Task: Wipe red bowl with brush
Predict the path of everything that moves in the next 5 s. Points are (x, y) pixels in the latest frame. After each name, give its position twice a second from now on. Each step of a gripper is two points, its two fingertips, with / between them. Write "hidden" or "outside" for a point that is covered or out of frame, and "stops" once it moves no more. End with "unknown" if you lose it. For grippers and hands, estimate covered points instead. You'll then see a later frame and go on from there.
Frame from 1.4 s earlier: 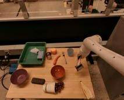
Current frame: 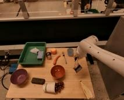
black-handled brush: (77, 62) (76, 63) (74, 64) (73, 64) (72, 65) (71, 65) (69, 66) (68, 67) (63, 62) (60, 62) (58, 63)
robot's right gripper: (76, 58)/(74, 58) (75, 58)/(73, 58) (73, 58)/(71, 58) (72, 59)/(70, 59) (70, 60)/(68, 60) (68, 61)/(66, 61) (67, 62)/(65, 62) (66, 63)/(64, 64) (61, 60)/(59, 60) (54, 57)/(52, 57) (53, 60)/(51, 59)

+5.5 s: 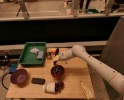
black-handled brush: (56, 64) (58, 64) (59, 64) (58, 63) (54, 62) (54, 64) (57, 65) (58, 65) (57, 63) (54, 63) (52, 65)
robot's right gripper: (55, 61)/(53, 61) (56, 61)/(55, 61) (57, 62)/(56, 62) (56, 60)/(55, 60) (52, 60)/(51, 60) (52, 61)/(51, 61) (55, 63)/(54, 63) (57, 63)/(56, 63) (55, 61)/(53, 61) (52, 61)/(50, 61) (50, 63)/(49, 63)

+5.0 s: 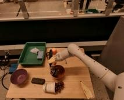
black-handled brush: (52, 65) (55, 65) (58, 65) (57, 63) (53, 62) (52, 64) (55, 66) (58, 63) (56, 62) (53, 63) (52, 64)
robot's right gripper: (50, 63)/(49, 63) (52, 64)/(51, 64) (56, 63)/(55, 63) (55, 60)/(54, 60) (51, 59)/(50, 59) (50, 62)/(48, 62) (54, 64)/(53, 64) (56, 62)/(55, 62) (54, 60)/(53, 60) (51, 61)/(50, 61) (50, 63)/(49, 64)

